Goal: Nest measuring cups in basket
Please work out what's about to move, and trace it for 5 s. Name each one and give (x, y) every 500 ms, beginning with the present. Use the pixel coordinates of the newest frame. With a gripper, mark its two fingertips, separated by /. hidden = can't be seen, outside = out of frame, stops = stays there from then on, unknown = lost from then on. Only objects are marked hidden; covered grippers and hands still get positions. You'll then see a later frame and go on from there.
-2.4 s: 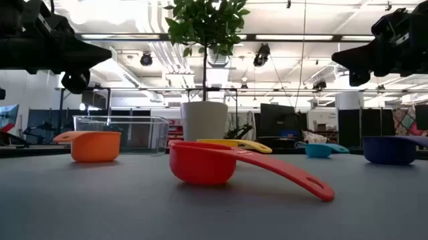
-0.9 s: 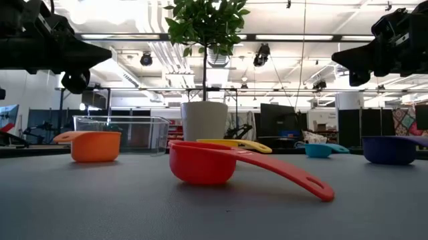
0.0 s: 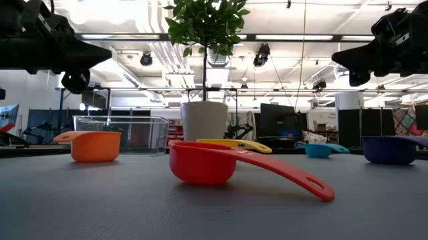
robot's left gripper: (111, 55)/(111, 55) (111, 48)/(111, 48) (110, 40)/(110, 40) (105, 62)/(105, 62) (91, 57)/(91, 57) (30, 89)/(30, 89) outside outside outside outside (96, 85)/(96, 85)

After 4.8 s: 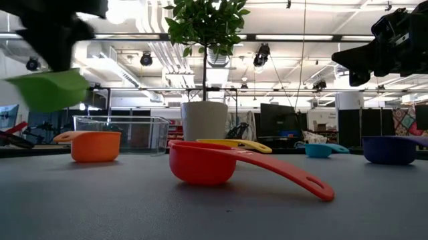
green measuring cup: (51, 91) (87, 100) (96, 111) (99, 124) (102, 136) stops
robot's left gripper: (71, 79)/(71, 79) (105, 93)/(105, 93) (107, 107)/(107, 107) (118, 120)/(113, 120) (125, 100)/(117, 100) (160, 41)/(160, 36) (154, 40)/(152, 32) (164, 53)/(163, 46) (159, 35)/(157, 27) (159, 39)/(157, 31) (159, 43)/(157, 35)
robot's right gripper: (332, 69)/(332, 69) (332, 69)/(332, 69) (332, 69)/(332, 69) (332, 69)/(332, 69) (332, 69)/(332, 69) (332, 69)/(332, 69) (331, 65)/(331, 65) (330, 55)/(330, 56) (331, 58)/(331, 58) (357, 102)/(357, 102) (375, 123)/(377, 125)

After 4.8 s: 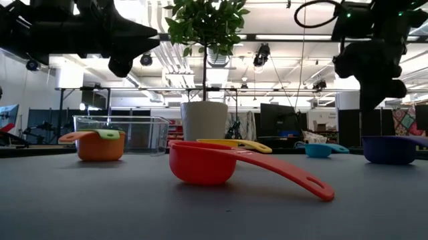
purple measuring cup: (393, 149) (393, 149) (393, 149) (324, 116) (249, 92) (211, 89) (183, 92) (178, 93) (178, 92) (155, 94) (125, 98)
robot's left gripper: (159, 42)/(157, 34) (159, 43)/(157, 35) (159, 43)/(157, 35) (159, 44)/(157, 36) (149, 53)/(148, 45) (149, 75)/(150, 66) (151, 86)/(153, 77) (160, 99)/(167, 89) (170, 100)/(170, 100) (149, 78)/(149, 78) (109, 79)/(109, 79)
robot's right gripper: (365, 113)/(365, 114) (379, 132)/(387, 135) (385, 144)/(389, 144) (338, 119)/(338, 119) (252, 89)/(252, 89) (209, 97)/(209, 97) (195, 96)/(195, 96) (192, 94)/(192, 94) (191, 93)/(191, 93) (205, 75)/(211, 79) (222, 71)/(228, 76)

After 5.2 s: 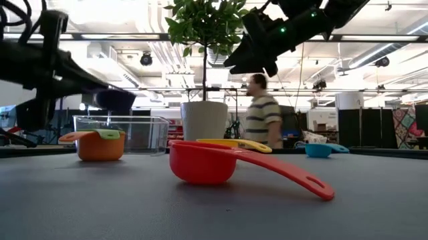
purple measuring cup: (114, 100) (110, 106) (106, 112) (102, 118) (98, 135) stops
yellow measuring cup: (226, 149) (226, 149) (226, 149) (226, 149) (226, 149) (226, 149) (225, 145) (222, 139) (216, 132) (204, 121) (192, 110)
robot's left gripper: (106, 87)/(106, 87) (97, 112)/(98, 110) (91, 120)/(99, 99) (85, 102)/(90, 77) (90, 78)/(92, 57) (108, 47)/(112, 35) (110, 56)/(115, 46) (109, 61)/(114, 51) (110, 62)/(116, 53) (116, 72)/(128, 61) (123, 85)/(140, 72)
robot's right gripper: (223, 66)/(228, 72) (225, 70)/(230, 76) (225, 71)/(231, 77) (227, 74)/(232, 80) (228, 76)/(232, 81) (237, 104)/(239, 109) (226, 138)/(230, 143) (216, 153)/(218, 156) (193, 129)/(194, 129) (183, 105)/(183, 105) (182, 100)/(182, 100)

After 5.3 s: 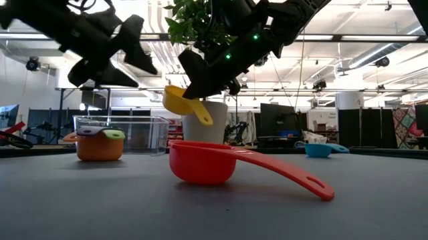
yellow measuring cup: (185, 103) (187, 107) (189, 110) (190, 113) (190, 116) (189, 115) (175, 118) (138, 89) (102, 96) (99, 111) (97, 126)
robot's left gripper: (139, 83)/(155, 72) (162, 89)/(180, 81) (166, 93)/(171, 92) (164, 99)/(168, 97) (156, 104)/(169, 101) (158, 105)/(168, 103) (159, 106)/(159, 106) (130, 75)/(130, 75) (92, 90)/(92, 90) (89, 104)/(89, 104) (92, 120)/(93, 119)
robot's right gripper: (183, 100)/(183, 100) (184, 101)/(184, 101) (186, 106)/(186, 106) (182, 107)/(182, 107) (179, 106)/(180, 106) (176, 104)/(176, 104) (175, 98)/(176, 98) (200, 77)/(203, 78) (235, 61)/(236, 66) (255, 69)/(258, 73) (262, 83)/(266, 86)

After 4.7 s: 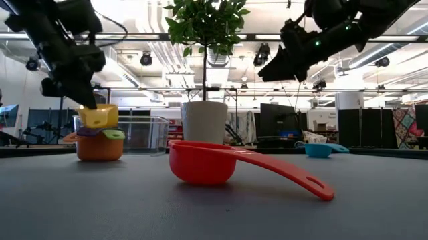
yellow measuring cup: (98, 117) (97, 129) stops
light blue measuring cup: (322, 150) (322, 150) (322, 150) (322, 150) (322, 150) (322, 150) (314, 140) (286, 111) (254, 93) (231, 105) (213, 105)
robot's left gripper: (93, 110)/(93, 110) (95, 119)/(98, 117) (108, 96)/(114, 89) (142, 54)/(142, 42) (149, 58)/(148, 47) (151, 62)/(151, 51) (151, 62)/(150, 50) (152, 65)/(151, 53) (176, 67)/(178, 54) (198, 78)/(208, 66) (195, 99)/(206, 91)
robot's right gripper: (257, 75)/(261, 79) (264, 87)/(269, 91) (278, 106)/(284, 108) (303, 124)/(311, 125) (310, 134)/(321, 134) (316, 147)/(327, 145) (319, 145)/(319, 144) (285, 103)/(285, 103) (255, 88)/(255, 88) (235, 102)/(235, 102) (214, 101)/(214, 101)

